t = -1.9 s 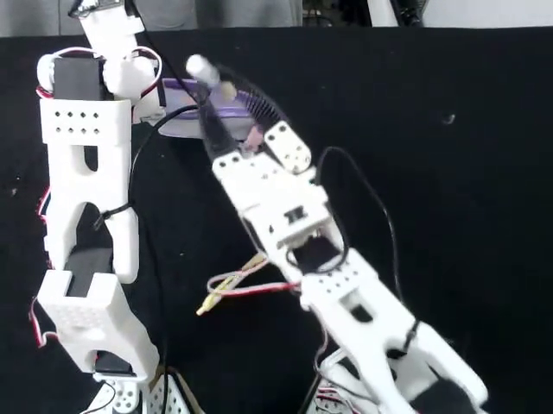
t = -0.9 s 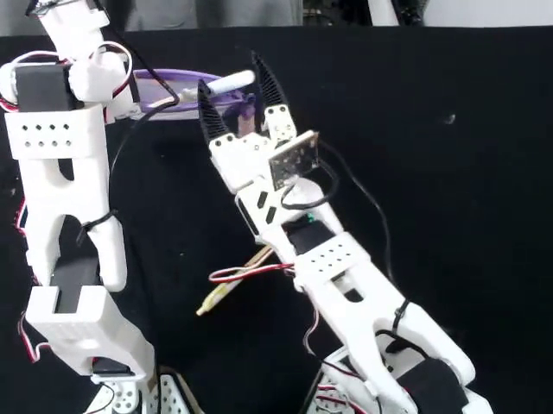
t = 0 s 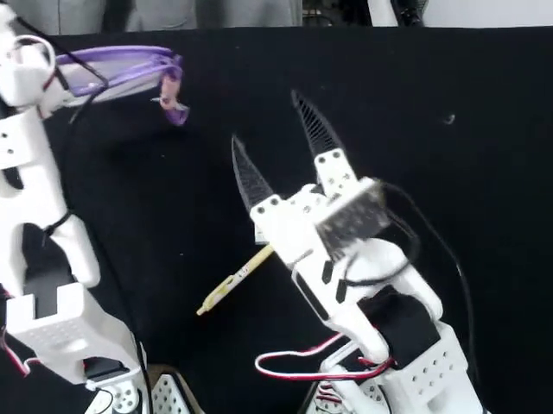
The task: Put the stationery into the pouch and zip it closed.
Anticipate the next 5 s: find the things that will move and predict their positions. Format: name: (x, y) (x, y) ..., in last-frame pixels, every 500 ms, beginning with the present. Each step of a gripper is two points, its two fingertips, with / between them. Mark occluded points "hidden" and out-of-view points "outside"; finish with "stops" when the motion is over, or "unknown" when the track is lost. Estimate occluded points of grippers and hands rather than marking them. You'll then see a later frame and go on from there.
purple mesh zipper pouch: (112, 78) (82, 76) (82, 78) (84, 80) (84, 77) (84, 74) (157, 86) (197, 102) (216, 110) (225, 112) (212, 105)
yellow pen: (242, 273) (242, 273) (242, 273) (242, 273) (230, 262) (218, 250) (244, 154) (262, 126) (235, 106) (228, 90) (225, 97)
left gripper: (54, 91)/(60, 87) (28, 87)/(34, 84) (29, 89)/(35, 85) (31, 91)/(37, 87) (31, 89)/(37, 85) (30, 87)/(36, 84) (101, 91)/(107, 88) (143, 98)/(149, 96) (164, 105)/(170, 103) (173, 108)/(179, 106) (160, 103)/(166, 101)
right gripper: (234, 135)/(293, 90) (238, 223)/(278, 193) (226, 274)/(255, 243) (233, 288)/(233, 260) (223, 272)/(223, 254) (213, 256)/(213, 247) (226, 153)/(237, 138) (247, 122)/(267, 109) (221, 104)/(239, 88) (219, 88)/(237, 75) (215, 95)/(253, 70)

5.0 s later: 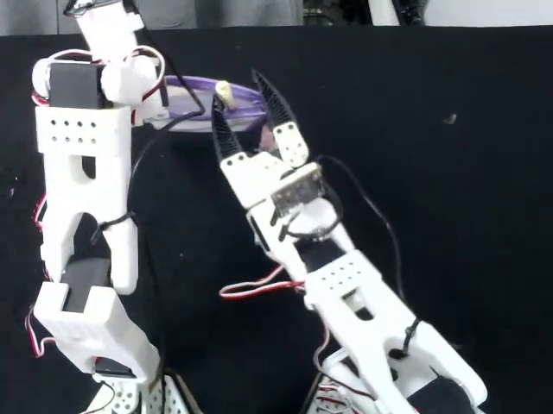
purple mesh zipper pouch: (212, 105) (197, 105) (195, 105) (186, 107) (171, 111) (157, 115) (151, 117) (150, 117) (150, 117) (163, 116) (179, 114)
orange-capped marker: hidden hidden hidden hidden hidden (156, 140) (155, 140) (155, 140) (155, 140) (166, 139) (180, 137)
yellow pen: (225, 97) (197, 93) (191, 94) (181, 104) (169, 118) (156, 133) (151, 139) (151, 139) (150, 139) (161, 138) (175, 137)
green and white glue stick: hidden hidden (316, 216) (316, 216) (316, 216) (316, 216) (316, 216) (316, 216) (316, 216) (319, 185) (324, 147)
left gripper: (160, 103)/(166, 101) (144, 102)/(150, 99) (144, 102)/(150, 99) (135, 103)/(141, 100) (122, 105)/(128, 102) (108, 108)/(114, 104) (103, 109)/(109, 106) (102, 110)/(108, 106) (102, 110)/(108, 107) (116, 112)/(122, 108) (134, 113)/(140, 110)
right gripper: (215, 95)/(253, 70) (213, 111)/(258, 75) (193, 94)/(236, 63) (201, 77)/(246, 51) (227, 61)/(277, 40) (253, 45)/(307, 29) (271, 73)/(322, 61) (284, 131)/(326, 122) (296, 189)/(330, 183) (304, 174)/(333, 169) (310, 142)/(337, 137)

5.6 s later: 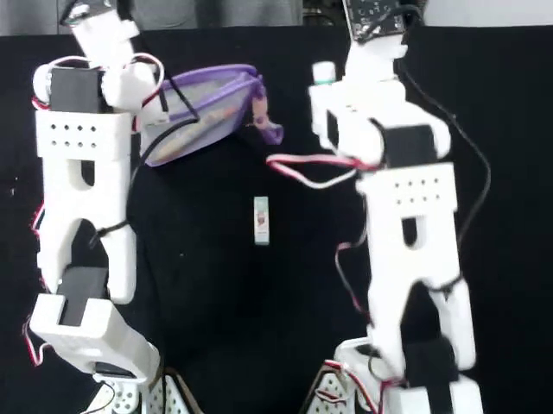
purple mesh zipper pouch: (199, 112) (200, 115) (202, 117) (203, 117) (203, 113) (197, 116) (130, 113) (109, 115) (100, 118) (102, 118) (116, 115)
orange-capped marker: (197, 135) (198, 138) (198, 141) (198, 143) (197, 142) (202, 137) (155, 134) (132, 136) (115, 139) (114, 139) (124, 136)
yellow pen: (192, 136) (193, 139) (194, 141) (195, 142) (194, 142) (196, 137) (148, 133) (125, 134) (109, 137) (107, 137) (119, 134)
green and white glue stick: (328, 102) (299, 86) (271, 70) (245, 64) (224, 75) (188, 138) (134, 138) (110, 142) (94, 146) (90, 148) (102, 144)
left gripper: (156, 115)/(162, 112) (159, 116)/(165, 113) (162, 117)/(168, 114) (164, 117)/(170, 115) (164, 117)/(170, 115) (154, 116)/(160, 114) (76, 115)/(82, 112) (55, 116)/(61, 113) (48, 118)/(55, 114) (54, 116)/(60, 113) (74, 113)/(80, 109)
right gripper: (318, 103)/(340, 99) (292, 85)/(315, 81) (266, 67)/(290, 62) (244, 57)/(268, 50) (226, 58)/(251, 49) (247, 59)/(276, 57) (293, 112)/(336, 107) (284, 150)/(323, 143) (261, 185)/(293, 177) (251, 204)/(276, 198) (252, 210)/(270, 206)

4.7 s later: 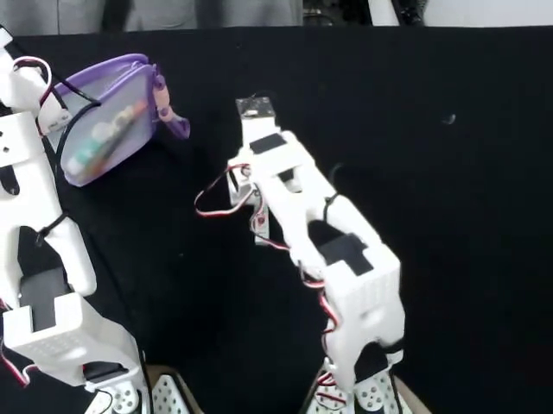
purple mesh zipper pouch: (105, 117) (124, 114) (162, 111) (210, 115) (248, 127) (256, 129) (256, 129) (252, 130) stops
orange-capped marker: (117, 138) (130, 135) (164, 131) (207, 135) (239, 143) (246, 145) (246, 145) (244, 146) stops
yellow pen: (110, 136) (124, 133) (159, 129) (203, 134) (236, 141) (243, 142) (244, 142) (241, 143) stops
green and white glue stick: (92, 148) (109, 141) (144, 137) (190, 138) (225, 135) (234, 134) (234, 134) (232, 134) stops
small rectangular eraser: (261, 221) (261, 225) (294, 165) (302, 113) (306, 105) (288, 107) (267, 113) (255, 121) stops
left gripper: (60, 115)/(66, 111) (84, 111)/(90, 108) (122, 112)/(128, 109) (169, 117)/(175, 115) (208, 128)/(214, 127) (215, 130)/(221, 130) (213, 129)/(219, 129) (206, 125)/(212, 125) (200, 123)/(206, 123) stops
right gripper: (251, 208)/(273, 203) (253, 211)/(269, 209) (285, 152)/(303, 149) (289, 97)/(310, 90) (298, 90)/(322, 80) (279, 95)/(301, 84) (266, 96)/(298, 81) (298, 102)/(344, 87) (331, 119)/(367, 113) (306, 135)/(333, 124) (312, 134)/(329, 129)

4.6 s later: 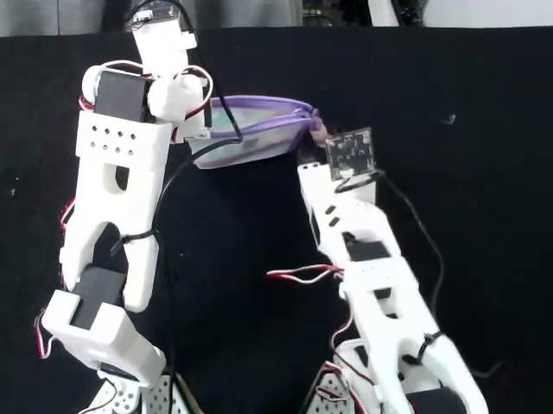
purple mesh zipper pouch: (249, 131) (249, 131) (251, 125) (245, 110) (289, 83) (319, 76) (325, 91) (326, 107) (325, 141) (324, 176) (324, 183)
orange-capped marker: (242, 147) (242, 147) (245, 140) (255, 139) (282, 113) (296, 102) (292, 110) (292, 120) (293, 139) (294, 158) (295, 161)
yellow pen: (239, 144) (239, 144) (243, 136) (251, 135) (281, 107) (296, 95) (293, 104) (297, 115) (300, 135) (303, 156) (304, 160)
green and white glue stick: (230, 135) (230, 135) (235, 131) (238, 130) (271, 97) (293, 84) (296, 94) hidden hidden (314, 154) (314, 154)
small rectangular eraser: (251, 121) (251, 121) (255, 128) (270, 126) (305, 95) (328, 87) (330, 103) hidden hidden (321, 198) (321, 198)
left gripper: (200, 123)/(206, 123) (200, 123)/(206, 123) (198, 110)/(225, 91) (169, 69)/(205, 45) (181, 97)/(216, 79) (204, 125)/(237, 116) (246, 157)/(276, 161) (262, 180)/(291, 193) (229, 183)/(257, 194) (197, 186)/(223, 195) (191, 188)/(216, 197)
right gripper: (307, 134)/(331, 126) (313, 135)/(328, 129) (307, 142)/(320, 135) (300, 95)/(311, 91) (351, 61)/(361, 58) (386, 61)/(395, 57) (385, 97)/(394, 92) (373, 131)/(382, 125) (375, 186)/(384, 180) (378, 241)/(387, 235) (375, 254)/(385, 247)

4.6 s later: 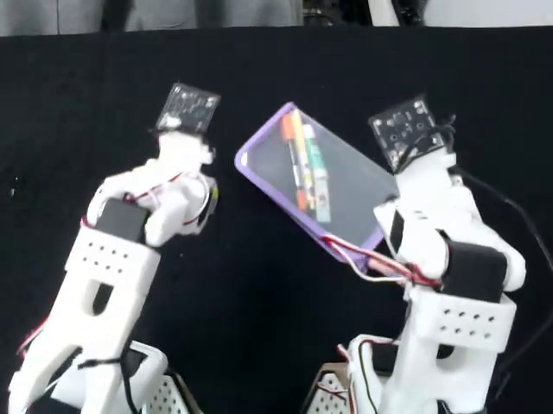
purple mesh zipper pouch: (324, 183) (324, 183) (324, 183) (324, 183) (324, 183) (324, 183) (325, 174) (324, 159) (316, 157) (312, 162) (311, 170)
orange-capped marker: (295, 161) (295, 161) (295, 161) (295, 161) (295, 161) (295, 161) (293, 156) (287, 147) (279, 146) (276, 151) (277, 162)
yellow pen: (304, 160) (304, 160) (304, 160) (304, 160) (304, 160) (304, 160) (302, 153) (295, 144) (287, 143) (283, 150) (284, 160)
green and white glue stick: (314, 154) (314, 154) (314, 154) (314, 154) (314, 154) (314, 154) (312, 147) (306, 139) (299, 140) (295, 146) (295, 156)
small rectangular eraser: (321, 198) (321, 198) (321, 198) (321, 198) (321, 198) (321, 198) (320, 188) (313, 171) (299, 169) (292, 172) (292, 179)
left gripper: (190, 186)/(216, 195) (191, 188)/(217, 198) (192, 190)/(217, 201) (194, 191)/(218, 204) (194, 191)/(218, 204) (194, 191)/(218, 204) (194, 191)/(218, 204) (200, 191)/(229, 207) (217, 190)/(259, 216) (246, 190)/(290, 226) (284, 194)/(314, 228)
right gripper: (378, 252)/(387, 246) (374, 255)/(385, 247) (370, 258)/(382, 248) (366, 260)/(379, 249) (364, 259)/(376, 249) (363, 258)/(373, 250) (362, 242)/(370, 236) (355, 216)/(363, 210) (341, 209)/(350, 203) (327, 208)/(336, 202) (320, 214)/(328, 208)

